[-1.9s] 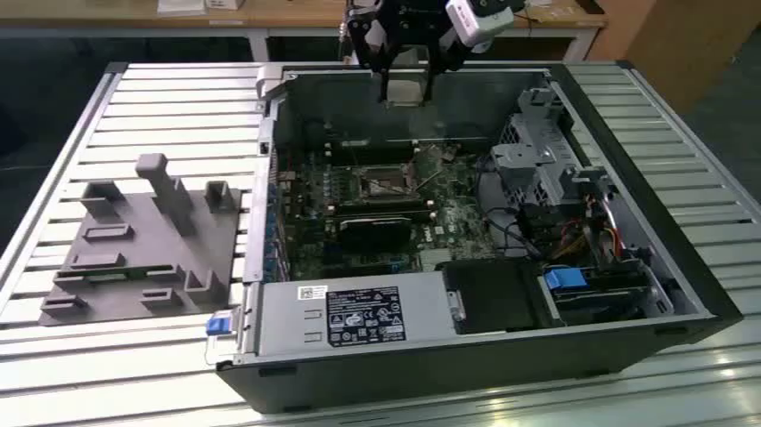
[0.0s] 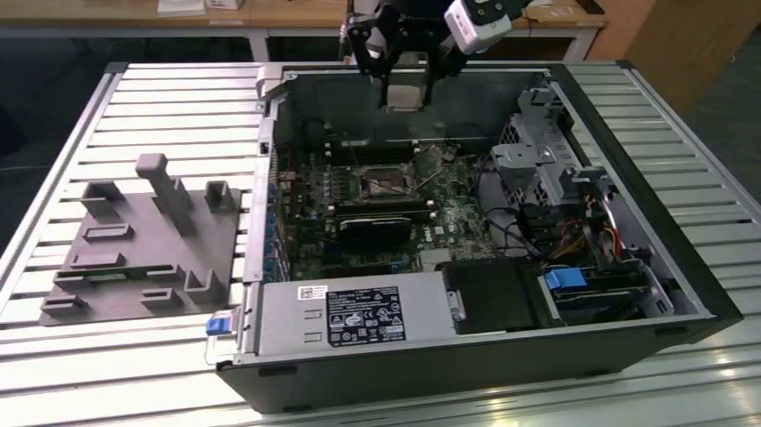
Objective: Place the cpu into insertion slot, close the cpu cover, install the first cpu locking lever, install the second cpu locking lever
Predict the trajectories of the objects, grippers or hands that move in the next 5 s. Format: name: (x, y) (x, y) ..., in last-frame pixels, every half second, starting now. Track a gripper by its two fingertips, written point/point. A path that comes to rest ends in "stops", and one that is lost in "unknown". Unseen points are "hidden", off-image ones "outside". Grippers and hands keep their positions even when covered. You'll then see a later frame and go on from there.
silver square CPU: (404, 98) (403, 104) (402, 110) (402, 116) (402, 121) (402, 124) (402, 126) stops
gripper: (420, 111)/(385, 111) (420, 117)/(385, 117) (419, 122)/(385, 123) (417, 128)/(384, 128) (417, 133)/(384, 132) (419, 136)/(385, 133) (419, 138)/(386, 133) (420, 140)/(388, 133) (420, 143)/(389, 133) stops

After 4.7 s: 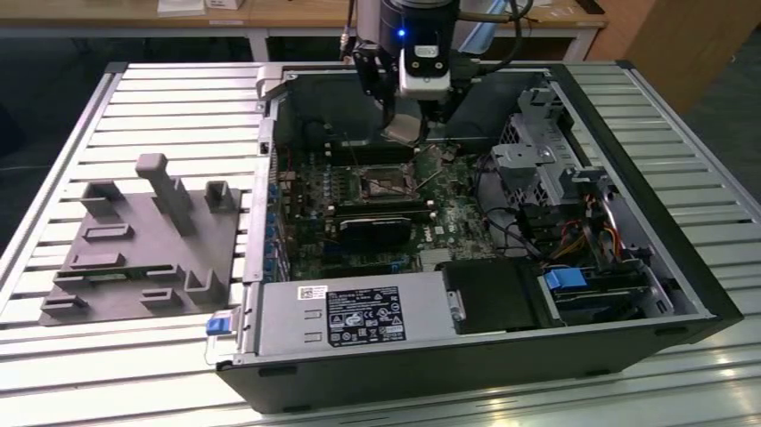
gripper: (420, 145)/(391, 133) (421, 147)/(392, 134) (421, 149)/(394, 134) (420, 151)/(395, 134) (420, 152)/(397, 134) (420, 154)/(399, 134) (419, 155)/(400, 135) (419, 156)/(402, 135) (417, 158)/(404, 136) stops

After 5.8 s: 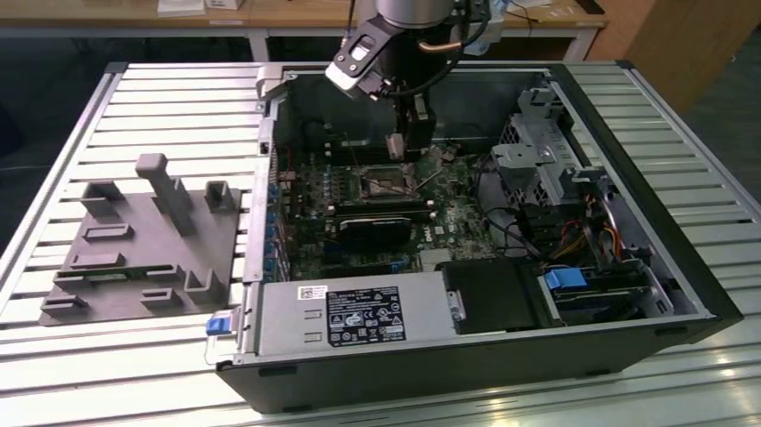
silver square CPU: (402, 146) (399, 149) (397, 152) (395, 154) (393, 157) (392, 160) (391, 163) (390, 166) (390, 169) (389, 172) (388, 175)
gripper: (411, 167)/(405, 144) (408, 170)/(403, 147) (406, 172)/(400, 150) (402, 174)/(397, 152) (401, 177)/(395, 155) (399, 180)/(394, 158) (397, 182)/(392, 161) (396, 185)/(391, 164) (394, 187)/(389, 166) stops

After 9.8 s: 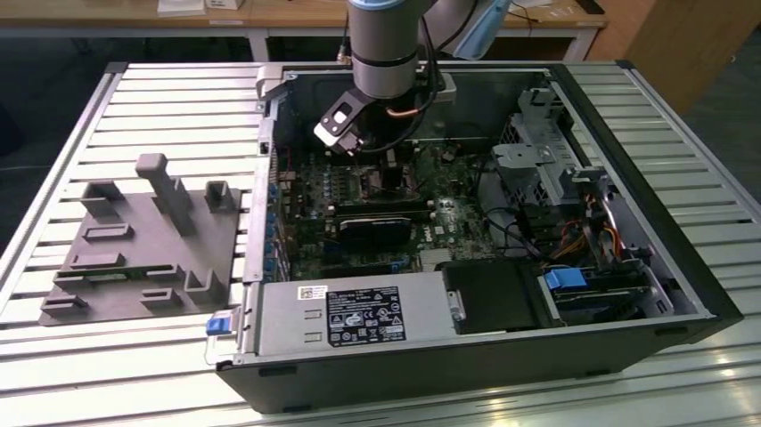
gripper: (388, 198)/(384, 178) (389, 199)/(384, 176) (389, 200)/(384, 176) (389, 198)/(384, 174) (389, 195)/(385, 172) (389, 194)/(385, 171) (389, 194)/(385, 171) (388, 191)/(386, 176) (388, 187)/(386, 180) stops

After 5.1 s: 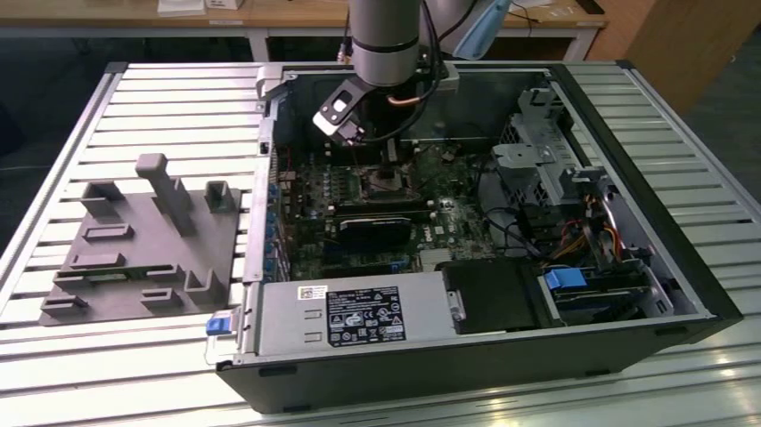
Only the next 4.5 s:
gripper: (387, 182)/(387, 182) (387, 178)/(387, 178) (388, 172)/(388, 172) (389, 168)/(389, 168) (389, 166)/(389, 166) (389, 166)/(389, 166) (389, 165)/(389, 165) stops

